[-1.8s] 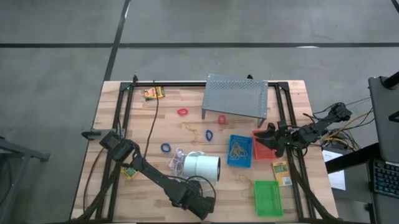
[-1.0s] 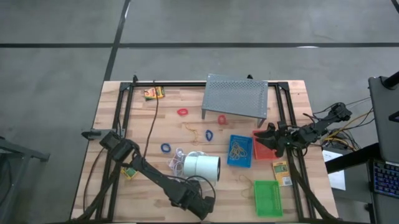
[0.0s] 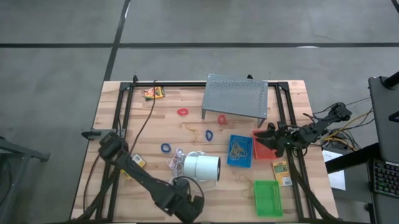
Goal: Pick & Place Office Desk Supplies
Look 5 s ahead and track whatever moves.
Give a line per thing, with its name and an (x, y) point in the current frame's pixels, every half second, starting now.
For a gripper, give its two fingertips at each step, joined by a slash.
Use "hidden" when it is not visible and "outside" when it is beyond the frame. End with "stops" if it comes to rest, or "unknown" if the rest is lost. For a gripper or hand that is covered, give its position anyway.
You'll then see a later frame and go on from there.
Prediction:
tan rubber band: hidden hidden (202, 197) (209, 195) (219, 179) (229, 163) (238, 150) (243, 147) (242, 145) (240, 145) (239, 147)
robot's left gripper: (188, 200)/(188, 200) (194, 197)/(194, 197) (202, 199)/(202, 199) (208, 195)/(208, 195) (217, 179)/(217, 179) (228, 158)/(228, 159) (237, 145)/(237, 145) (242, 134)/(242, 134) (241, 138)/(241, 138) (237, 140)/(237, 140) (235, 143)/(235, 143)

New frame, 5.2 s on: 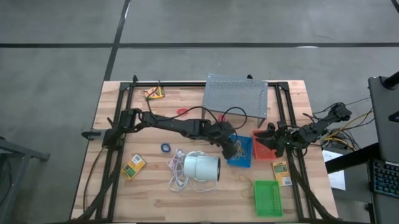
robot's left gripper: (234, 143)/(234, 143) (231, 148)/(231, 148) (231, 147)/(231, 148) (231, 146)/(233, 149) (233, 143)/(235, 147) (233, 138)/(234, 143) (200, 135)/(201, 143) (172, 132)/(172, 141) (167, 121)/(167, 131) (164, 118)/(167, 125) (169, 111)/(173, 118)

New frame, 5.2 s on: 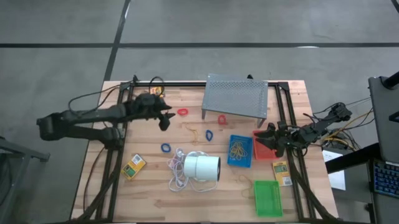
tan rubber band: (193, 133) (193, 133) (193, 133) (193, 133) (193, 133) (193, 133) (193, 133) (194, 133) (194, 130) (191, 120) (192, 119)
robot's left gripper: (172, 108)/(175, 115) (182, 112)/(184, 118) (188, 116)/(189, 123) (190, 122)/(190, 129) (191, 124)/(190, 131) (192, 126)/(192, 132) (192, 128)/(192, 128) (192, 125)/(192, 126) (192, 121)/(192, 121) (190, 113)/(190, 113) (191, 113)/(191, 113)

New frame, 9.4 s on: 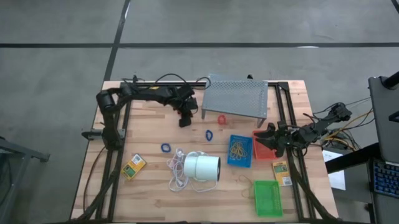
tan rubber band: (191, 119) hidden hidden hidden (217, 119) (229, 131) (239, 142) (247, 149) stops
robot's left gripper: (192, 117)/(192, 117) (193, 112)/(193, 112) (195, 111)/(195, 111) (203, 112)/(203, 112) (217, 113)/(217, 113) (228, 127)/(228, 127) (236, 138)/(236, 138) (247, 146)/(247, 146) (247, 146)/(247, 146) (244, 146)/(244, 146) (243, 146)/(242, 147)

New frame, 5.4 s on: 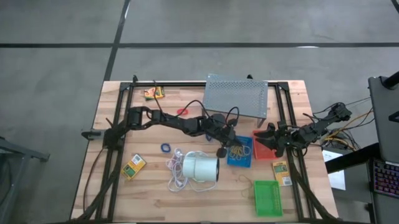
robot's left gripper: (242, 145)/(242, 146) (240, 143)/(240, 144) (237, 144)/(237, 145) (238, 143)/(237, 145) (239, 141)/(237, 146) (244, 135)/(242, 142) (235, 130)/(234, 137) (204, 128)/(204, 136) (184, 126)/(185, 133) (167, 124)/(167, 131) (157, 119)/(158, 126)

